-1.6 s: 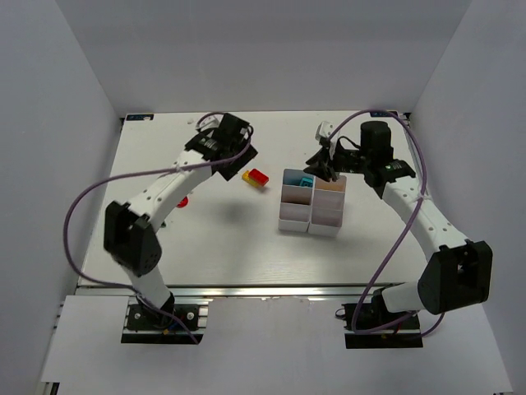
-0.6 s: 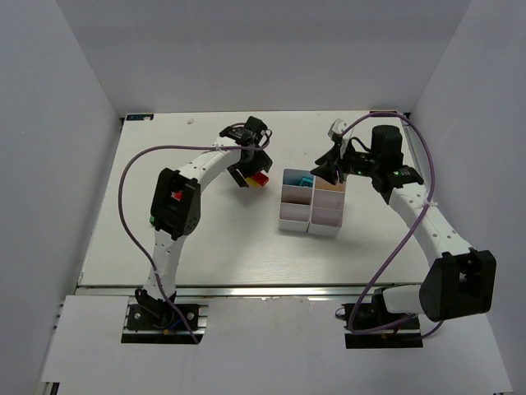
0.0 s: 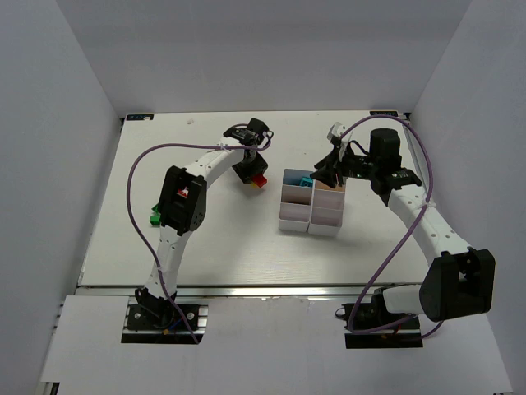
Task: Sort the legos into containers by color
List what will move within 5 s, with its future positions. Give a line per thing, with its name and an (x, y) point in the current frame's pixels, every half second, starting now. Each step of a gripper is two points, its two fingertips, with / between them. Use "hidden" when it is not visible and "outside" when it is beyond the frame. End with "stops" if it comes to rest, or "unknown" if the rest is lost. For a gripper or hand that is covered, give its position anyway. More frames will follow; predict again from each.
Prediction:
yellow lego brick: (252, 180) (253, 174) (255, 169) (256, 163) stops
red lego brick: (258, 179) (254, 180) (249, 180) (246, 180) stops
robot's left gripper: (249, 183)/(260, 175) (250, 180)/(258, 174) (232, 159)/(239, 154) (250, 174)/(251, 172) stops
robot's right gripper: (310, 174)/(314, 166) (310, 174)/(314, 166) (299, 167)/(302, 164) (271, 152)/(272, 156) (262, 160)/(263, 163) (260, 158)/(263, 159) (263, 156)/(264, 157) (260, 161)/(258, 160) stops

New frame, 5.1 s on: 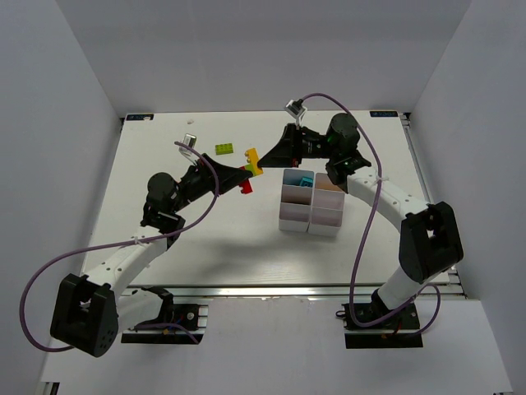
yellow lego brick: (254, 162) (255, 163) (255, 163) (265, 161) (291, 163) (319, 177) (322, 183) (323, 184) (323, 184) (323, 184) hidden
red lego brick: (245, 180) (244, 181) (244, 182) (240, 182) (233, 183) (230, 186) (229, 186) (229, 186) (229, 186) (229, 185) (235, 186)
small lime green lego brick: (249, 170) (249, 171) (248, 172) (245, 172) (237, 172) (233, 174) (233, 174) (233, 174) (232, 174) (232, 174) (239, 175)
robot's left gripper: (249, 173)/(252, 172) (249, 173)/(251, 172) (250, 171)/(251, 171) (244, 171)/(245, 170) (237, 174)/(240, 173) (232, 177)/(237, 175) (232, 177)/(236, 175) (232, 177)/(236, 175) (231, 176)/(236, 175) (231, 176)/(235, 175) (240, 176)/(243, 174)
robot's right gripper: (256, 163)/(256, 163) (255, 164)/(255, 164) (255, 163)/(255, 163) (269, 160)/(269, 159) (298, 164)/(302, 157) (326, 180)/(328, 172) (329, 185)/(332, 177) (329, 187)/(332, 178) (330, 186)/(332, 178) (328, 191)/(335, 172) (311, 180)/(323, 158)

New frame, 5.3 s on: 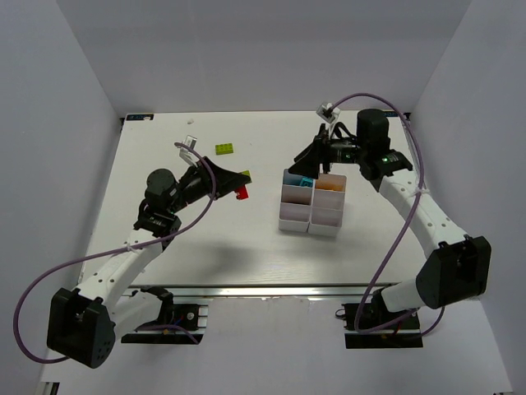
red lego brick: (240, 188) (241, 184) (243, 183) (244, 182) (243, 181) (243, 181) (242, 183) (242, 186) (242, 189) (243, 194) (258, 195)
robot's right gripper: (288, 169)/(293, 160) (264, 182)/(265, 178) (248, 190)/(251, 187) (241, 187)/(243, 185) (240, 187)/(241, 186) (239, 185)/(240, 185) (239, 191)/(239, 190) (241, 194)/(241, 192) (242, 197)/(242, 195) (246, 203)/(245, 201) (252, 206)/(251, 203)

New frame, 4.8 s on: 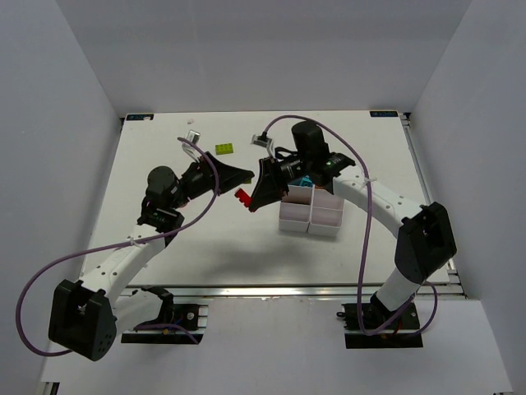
red lego brick: (244, 198) (273, 191) (301, 186) (318, 193) (325, 196) (325, 196) (325, 196) (325, 196) (326, 196) (326, 196) (326, 200)
small lime green lego brick: (246, 178) (242, 180) (239, 183) (245, 190) (247, 195) stops
robot's left gripper: (251, 174)/(254, 173) (243, 167)/(247, 165) (241, 182)/(246, 179) (248, 190)/(254, 188) (249, 194)/(255, 191) stops
robot's right gripper: (248, 207)/(247, 205) (271, 203)/(273, 197) (308, 192)/(311, 182) (329, 195)/(331, 185) (334, 202)/(336, 192) stops

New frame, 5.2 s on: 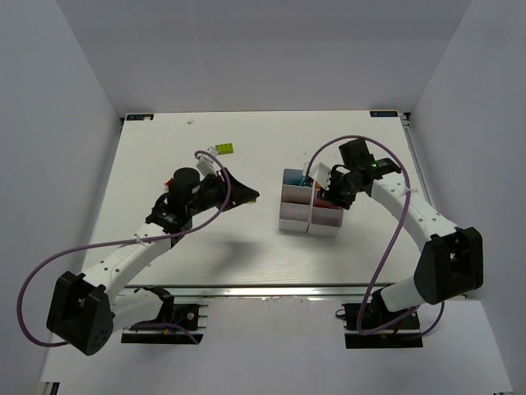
small lime green lego brick: (251, 198) (264, 198) (281, 199) (284, 204) (288, 206) (290, 207) stops
robot's left gripper: (253, 196)/(258, 194) (267, 195)/(273, 192) (282, 199)/(288, 192) (283, 205)/(290, 197) (286, 208)/(293, 200) (289, 209)/(295, 201) (293, 210)/(299, 202) stops
robot's right gripper: (333, 204)/(335, 192) (324, 187)/(335, 163) (327, 168)/(344, 150) (327, 169)/(345, 151) (327, 171)/(345, 154) (328, 171)/(346, 154) (327, 173)/(345, 156) (327, 175)/(345, 158) (326, 177)/(343, 160) (326, 185)/(342, 168) (327, 186)/(342, 168)

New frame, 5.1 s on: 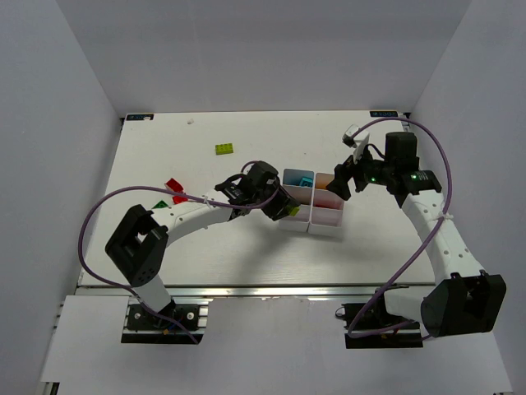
flat rectangular lime green lego: (224, 149) (224, 149) (224, 149) (224, 149) (224, 149) (224, 149) (224, 149) (224, 149) (224, 149) (224, 150) (216, 168)
robot's left gripper: (291, 212)/(298, 204) (292, 212)/(299, 205) (292, 212)/(300, 204) (292, 211)/(300, 202) (257, 182)/(257, 181) (206, 179)/(217, 162) (223, 156)/(229, 137) (223, 155)/(226, 135) (221, 156)/(222, 142) (220, 157)/(221, 148) (211, 178)/(216, 164)
robot's right gripper: (327, 186)/(342, 168) (327, 186)/(343, 168) (327, 188)/(342, 170) (326, 188)/(341, 170) (319, 201)/(327, 179) (310, 192)/(320, 171) (311, 189)/(323, 170) stops

